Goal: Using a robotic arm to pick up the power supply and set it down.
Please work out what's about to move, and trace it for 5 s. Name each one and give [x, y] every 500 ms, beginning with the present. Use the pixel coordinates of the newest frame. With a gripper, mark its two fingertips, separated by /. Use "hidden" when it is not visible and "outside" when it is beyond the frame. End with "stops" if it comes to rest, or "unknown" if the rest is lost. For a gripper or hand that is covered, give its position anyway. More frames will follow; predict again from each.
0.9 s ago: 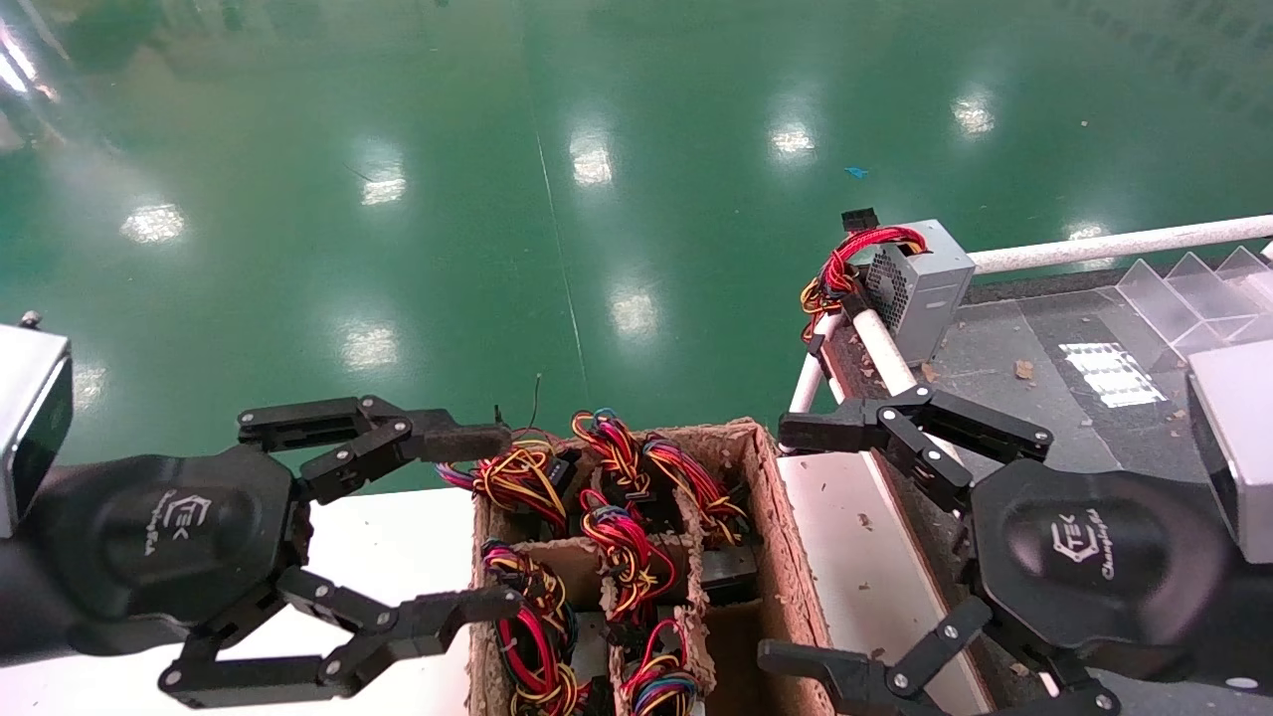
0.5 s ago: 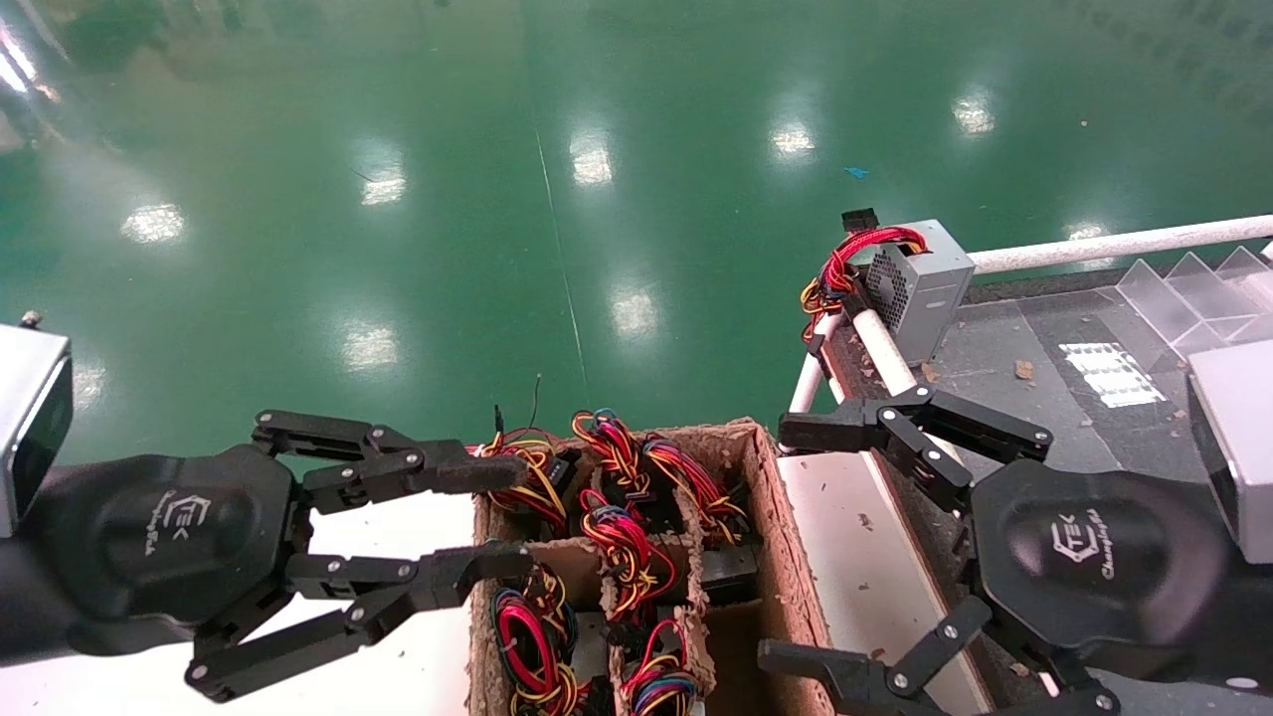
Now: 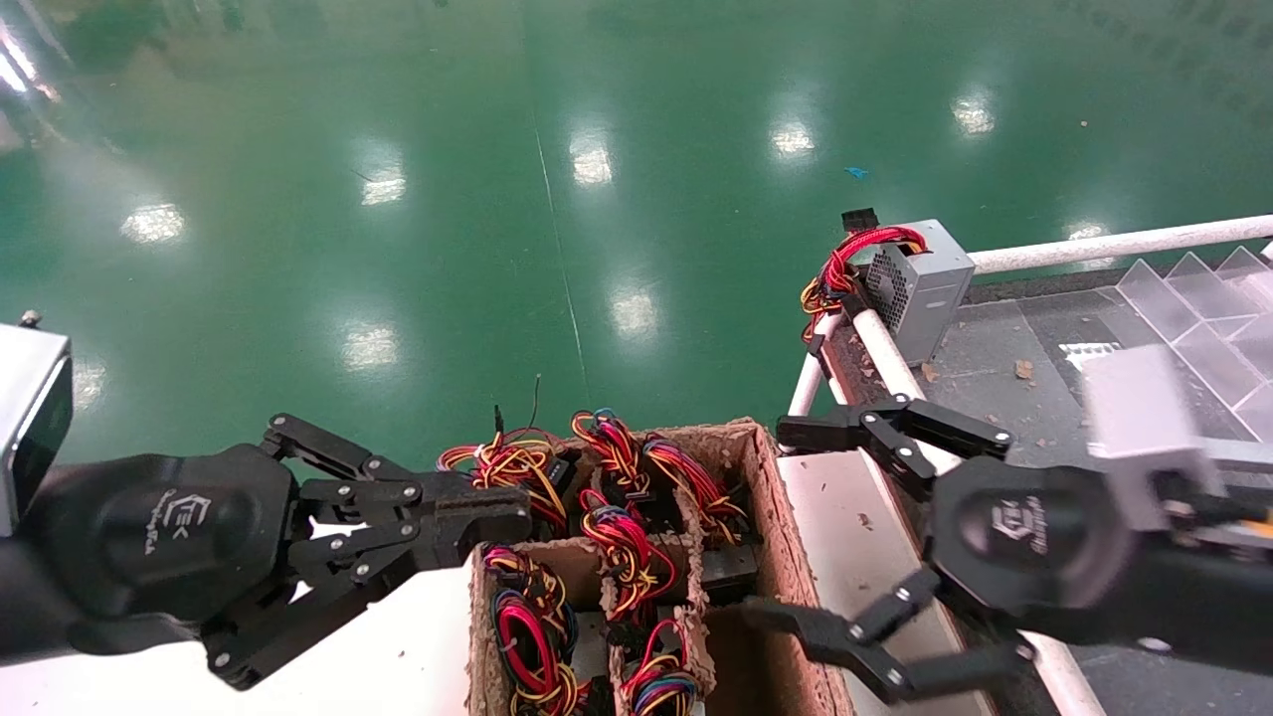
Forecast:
grey power supply with colored cables: [716, 543] [716, 543] [716, 543] [716, 543] [717, 541] [727, 512] [828, 357] [1034, 99] [1062, 206] [1062, 270] [1022, 267]
robot's left gripper: [529, 533]/[528, 500] [529, 525]/[529, 507] [525, 555]/[525, 480] [505, 607]/[508, 442] [486, 638]/[492, 424] stops
robot's right gripper: [744, 608]/[767, 468] [703, 566]/[736, 474] [683, 534]/[719, 462] [661, 507]/[690, 459] [661, 489]/[674, 469] [691, 429]/[695, 423] [818, 182]/[823, 175] outside [1215, 26]/[1225, 19] [1075, 123]/[1082, 118] [1000, 117]/[1006, 112]

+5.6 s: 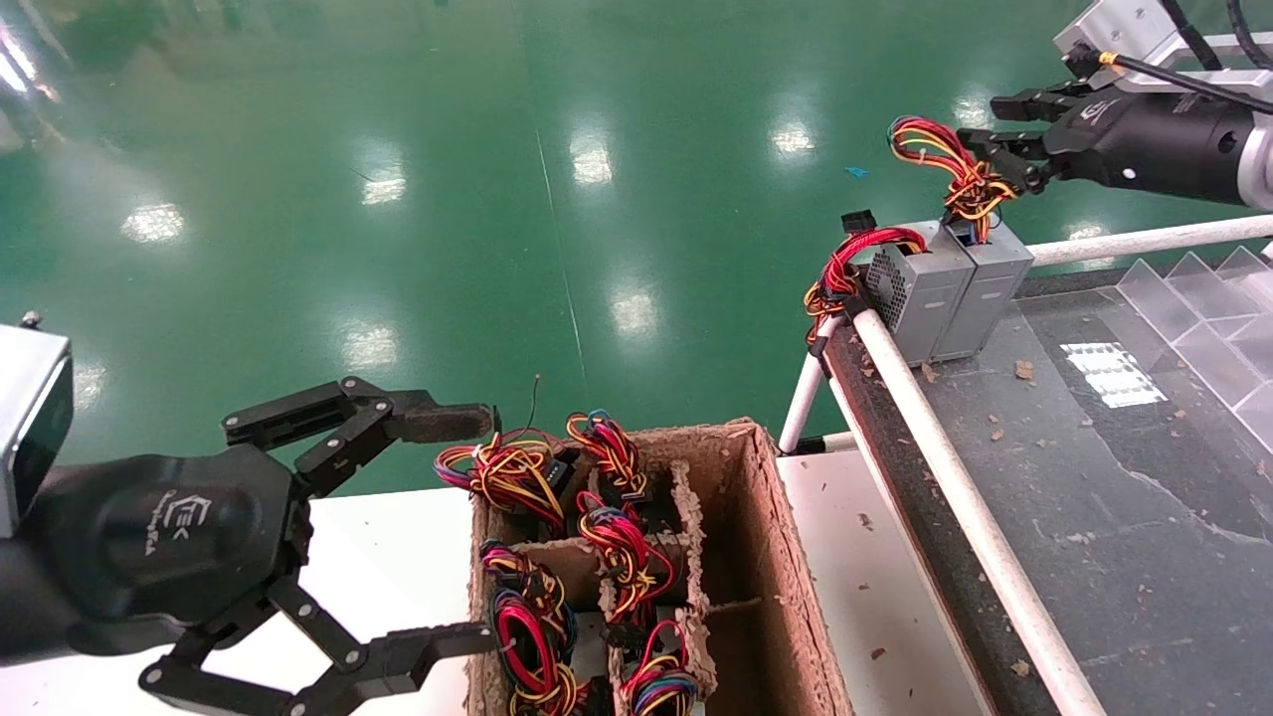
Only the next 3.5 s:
robot's right gripper: [966, 131]/[981, 117] [928, 135]/[968, 98] [884, 185]/[940, 127] [835, 277]/[886, 199] [784, 467]/[814, 345] [766, 696]/[772, 499] [767, 671]/[776, 483] [767, 656]/[778, 474]

